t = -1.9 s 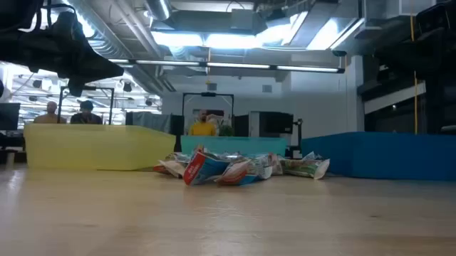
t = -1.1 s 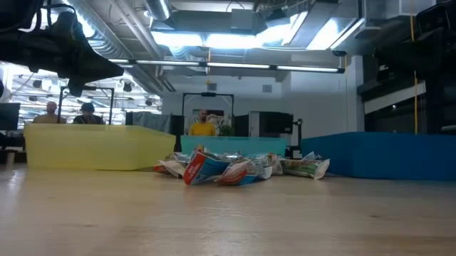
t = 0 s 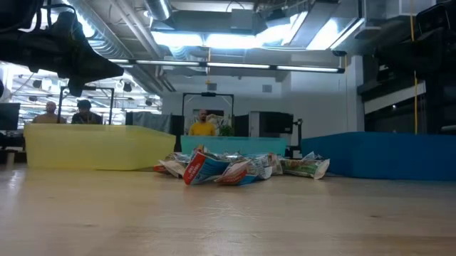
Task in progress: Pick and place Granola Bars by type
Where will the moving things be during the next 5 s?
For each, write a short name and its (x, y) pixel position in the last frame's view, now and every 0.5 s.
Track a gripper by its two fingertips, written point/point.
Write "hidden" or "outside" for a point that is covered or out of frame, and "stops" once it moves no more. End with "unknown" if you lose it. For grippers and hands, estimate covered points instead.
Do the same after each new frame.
green and white granola bar: (303, 168) (303, 168) (303, 168) (303, 168) (303, 168) (303, 168) (303, 168) (303, 167) (303, 167) (305, 139) (309, 93)
robot's left gripper: (124, 74)/(124, 73) (124, 74)/(124, 73) (124, 74)/(124, 73) (126, 58)/(127, 58) (126, 44)/(126, 43) stops
robot's right gripper: (380, 52)/(376, 53) (380, 52)/(376, 53) (370, 56)/(367, 57) (361, 31)/(359, 34) (358, 29)/(356, 34) (310, 24)/(306, 43) (257, 92)/(265, 106) (269, 153)/(285, 155) (275, 171)/(287, 170) (265, 133)/(268, 134) (253, 61)/(253, 61)

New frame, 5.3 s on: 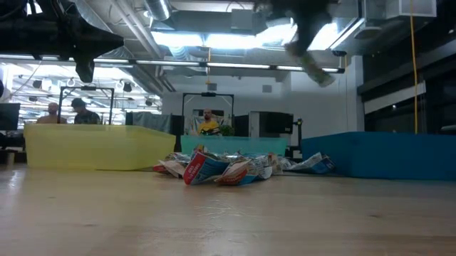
green and white granola bar: (311, 65) (357, 93) (371, 126) hidden hidden hidden hidden hidden hidden hidden hidden
blue and white granola bar: (309, 164) (309, 164) (309, 164) (309, 164) (309, 164) (309, 164) (309, 164) (309, 164) (304, 146) (289, 119) (275, 118)
robot's left gripper: (126, 44)/(125, 43) (126, 48)/(126, 47) (127, 50)/(126, 49) (126, 53)/(126, 53) stops
robot's right gripper: (303, 55)/(303, 55) (359, 106)/(359, 106) (363, 125)/(364, 125) (357, 123)/(362, 125) (302, 78)/(307, 84) (283, 124)/(289, 128) (274, 161)/(288, 158) (275, 169)/(286, 167) (281, 163)/(282, 162) (249, 68)/(251, 70) (246, 38)/(247, 40)

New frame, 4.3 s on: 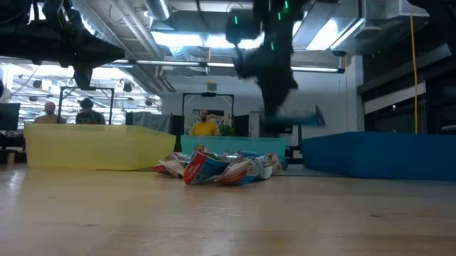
blue and white granola bar: (294, 119) (280, 119) (266, 118) (252, 118) hidden hidden hidden hidden hidden hidden hidden
robot's left gripper: (126, 56)/(126, 55) (126, 57)/(126, 56) (127, 58)/(127, 57) (126, 64)/(126, 63) (126, 67)/(126, 66) (125, 73)/(125, 73) (123, 78)/(123, 78) stops
robot's right gripper: (267, 117)/(269, 117) (243, 33)/(244, 35) (247, 59)/(248, 60) (235, 113)/(236, 113) (229, 136)/(230, 136) (227, 117)/(232, 119) (243, 78)/(243, 82) (238, 112)/(237, 115) (239, 140)/(238, 140) (232, 142)/(231, 142) (233, 157)/(232, 157)

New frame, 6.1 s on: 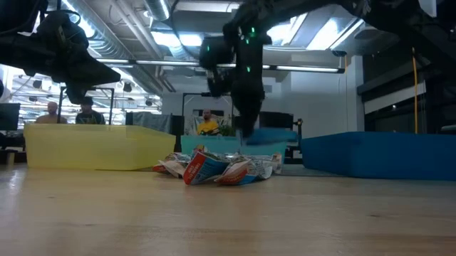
bright blue granola bar: (268, 137) (249, 73) (255, 74) (261, 100) hidden hidden hidden hidden hidden hidden hidden
robot's right gripper: (245, 136)/(245, 137) (226, 62)/(226, 63) (237, 63)/(237, 64) (242, 91)/(242, 92) (231, 133)/(232, 134) (226, 127)/(229, 129) (225, 85)/(227, 89) (220, 83)/(218, 87) (223, 132)/(211, 131) (214, 161)/(198, 153) (224, 178)/(210, 171)

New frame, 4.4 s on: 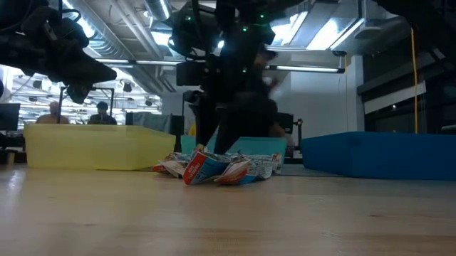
teal granola bar: (201, 161) (197, 166) (192, 162) (197, 59) (260, 57) (329, 51) (356, 89) (365, 129) hidden hidden hidden
red and silver granola bar: (181, 164) (181, 164) (174, 164) (169, 163) stops
robot's right gripper: (215, 158)/(199, 151) (226, 178)/(210, 170) (211, 162)/(207, 160) (205, 56)/(205, 58) (262, 57)/(263, 58) (338, 51)/(339, 52) (375, 86)/(377, 87) (374, 136)/(376, 136) (372, 139)/(373, 139) (338, 116)/(340, 121) (270, 53)/(267, 59)

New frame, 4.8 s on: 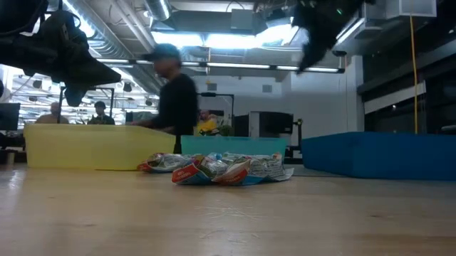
white and teal granola bar: (252, 164) (252, 164) (252, 164) (252, 163) (254, 162) (245, 124) (245, 79) (293, 64) (352, 59) (358, 81) (348, 120)
robot's right gripper: (297, 70)/(295, 75) (253, 82)/(251, 87) (254, 132)/(258, 136) (251, 166)/(260, 167) (255, 173)/(260, 173) (253, 133)/(254, 134) (244, 82)/(245, 83) (285, 55)/(286, 56) (362, 60)/(365, 61) (351, 73)/(354, 74) (356, 138)/(359, 140)

